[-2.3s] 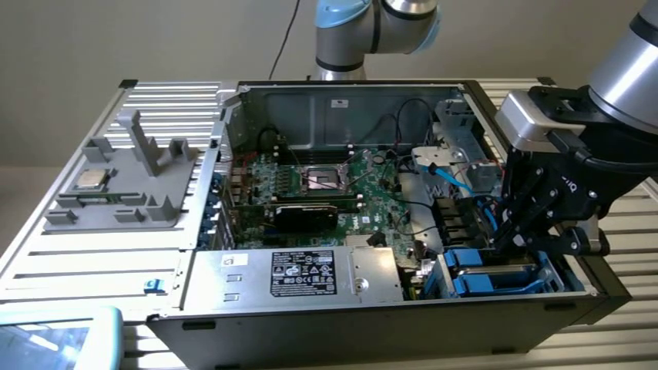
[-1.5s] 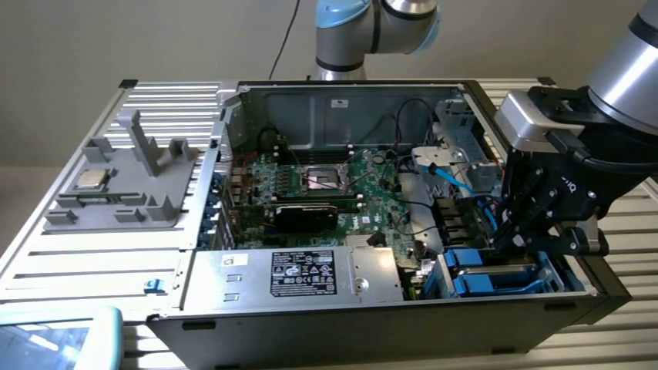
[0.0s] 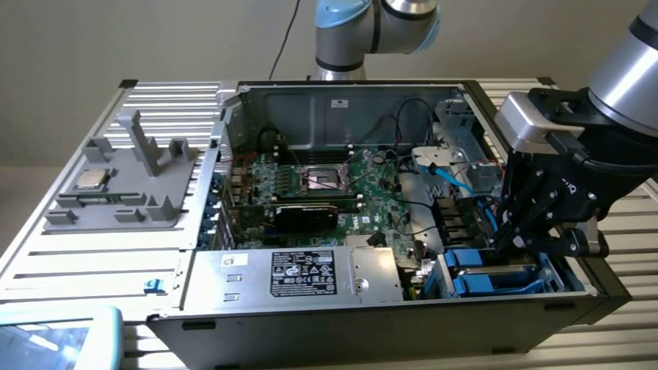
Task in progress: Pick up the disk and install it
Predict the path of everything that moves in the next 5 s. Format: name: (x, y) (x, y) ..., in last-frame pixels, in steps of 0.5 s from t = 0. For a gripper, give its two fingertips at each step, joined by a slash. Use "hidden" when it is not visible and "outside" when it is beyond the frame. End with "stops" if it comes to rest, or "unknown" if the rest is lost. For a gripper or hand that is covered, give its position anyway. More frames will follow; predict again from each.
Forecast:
gripper: (504, 243)/(506, 247) (504, 243)/(506, 247) (504, 244)/(506, 248) (504, 244)/(506, 248) (504, 245)/(506, 249) (504, 245)/(506, 249) (502, 242)/(507, 252) (504, 235)/(512, 251) (512, 227)/(520, 243) (521, 216)/(530, 232) (532, 204)/(543, 220)

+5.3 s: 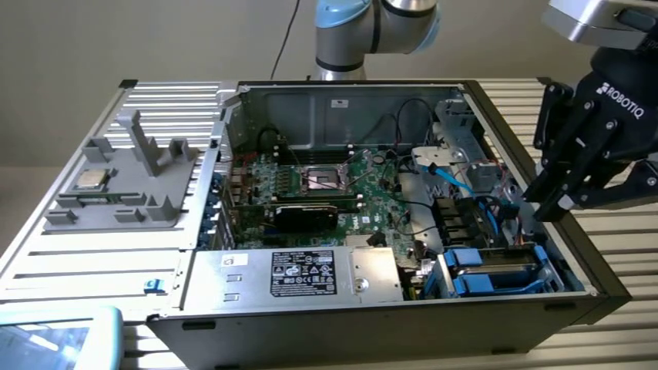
gripper: (536, 200)/(547, 216) (536, 195)/(547, 211) (536, 195)/(547, 210) (536, 195)/(547, 210) (536, 195)/(547, 210) (531, 191)/(542, 206) (518, 187)/(529, 201) (505, 188)/(515, 201) (508, 189)/(518, 203) (506, 189)/(515, 201) (503, 188)/(512, 200)

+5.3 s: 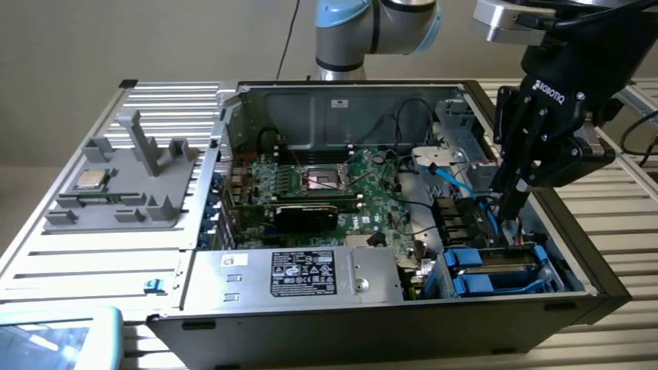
gripper: (501, 191)/(511, 203) (500, 196)/(509, 208) (498, 199)/(507, 211) (497, 201)/(506, 213) (497, 202)/(505, 214) (496, 203)/(505, 215) (497, 206)/(504, 215) stops

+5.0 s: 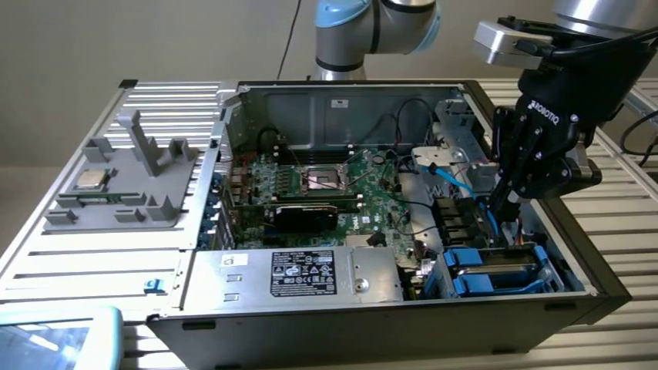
gripper: (499, 209)/(502, 212) (497, 209)/(499, 212) (496, 210)/(499, 214) (501, 219)/(503, 223) (498, 224)/(500, 228) (494, 228)/(497, 233) (494, 233)/(496, 238) stops

